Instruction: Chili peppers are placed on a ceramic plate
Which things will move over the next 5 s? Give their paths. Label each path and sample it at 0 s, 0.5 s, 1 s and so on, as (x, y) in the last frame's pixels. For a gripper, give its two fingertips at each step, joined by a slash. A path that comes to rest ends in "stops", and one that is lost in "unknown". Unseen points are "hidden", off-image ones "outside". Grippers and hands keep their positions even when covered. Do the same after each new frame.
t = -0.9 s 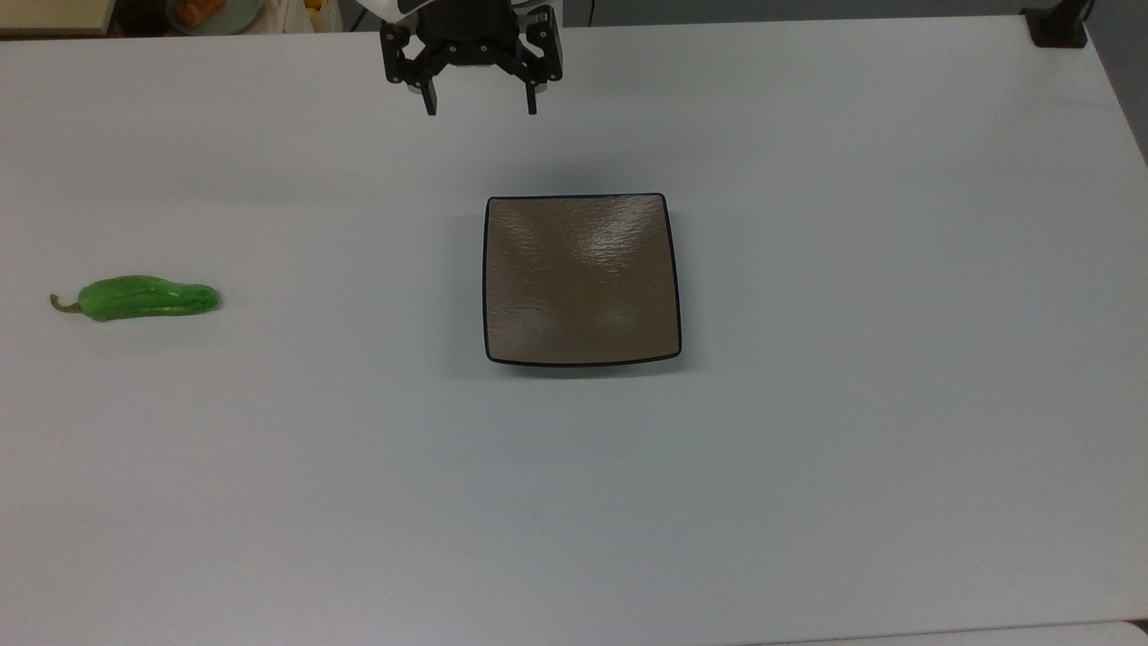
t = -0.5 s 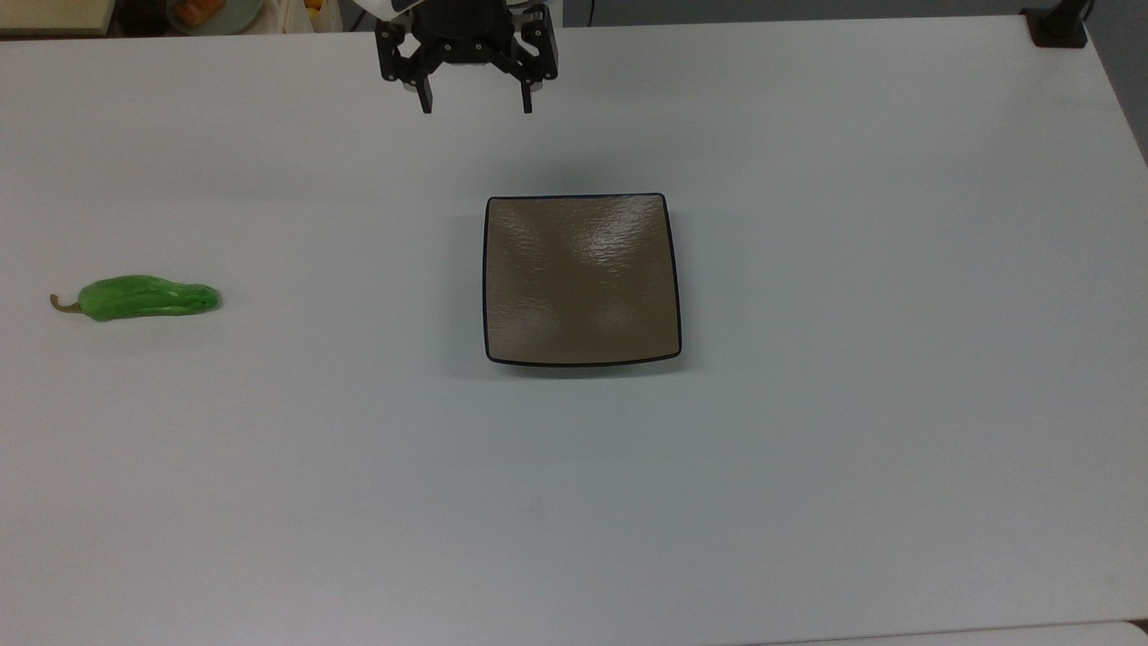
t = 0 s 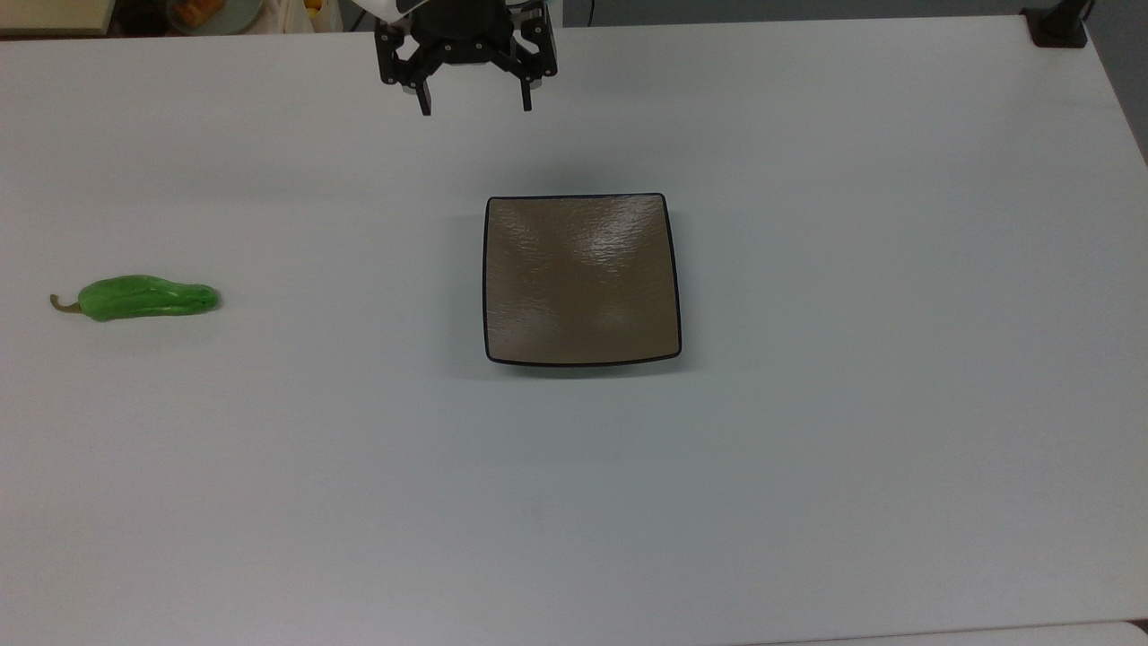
green chili pepper: (142, 298) (142, 298) (142, 298) (142, 298) (142, 298) (142, 298) (142, 298) (142, 298) (138, 303) (133, 304) (165, 288)
gripper: (432, 110)/(523, 106) (394, 120)/(483, 95) (327, 143)/(404, 102) (241, 203)/(303, 151) (183, 237)/(234, 183) (143, 265)/(194, 212) (126, 303)/(176, 251) (118, 325)/(165, 275) (133, 319)/(149, 301) (126, 320)/(143, 303) (149, 304)/(174, 289)

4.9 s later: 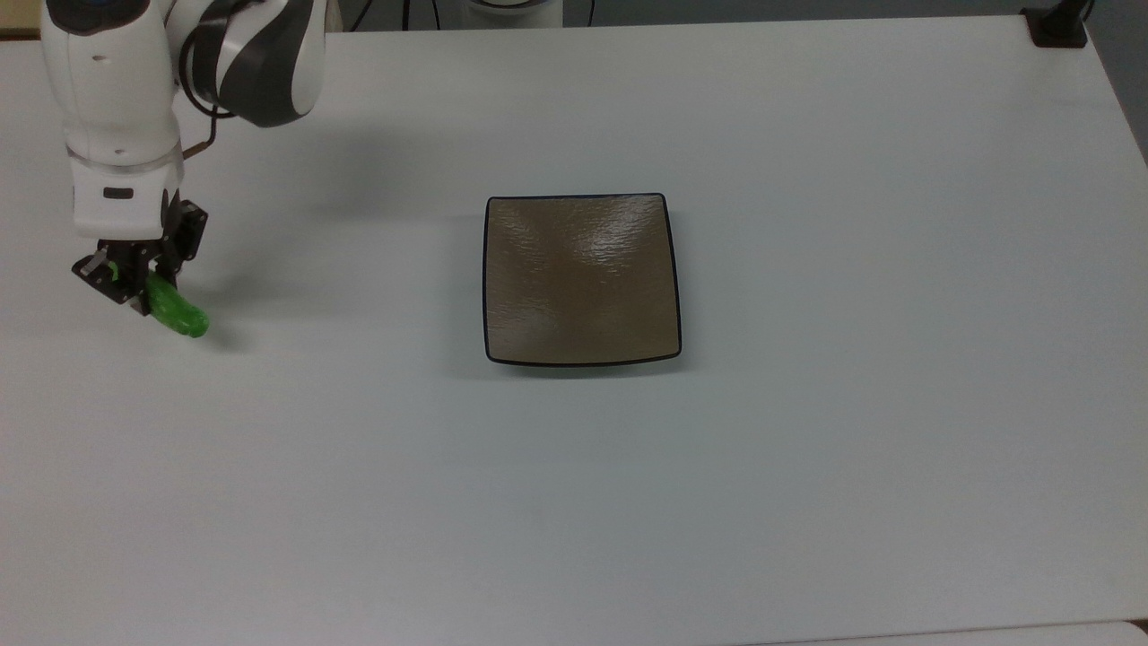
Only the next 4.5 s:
green chili pepper: (152, 293) (232, 260) (330, 250) (438, 258) (522, 279) (547, 295) stops
gripper: (138, 312)/(162, 297) (201, 268)/(230, 256) (309, 258)/(339, 250) (426, 264)/(457, 263) (512, 263)/(545, 263) (499, 254)/(584, 256) (498, 247)/(585, 249) (460, 183)/(549, 183) (434, 128)/(525, 125) (437, 111)/(529, 108)

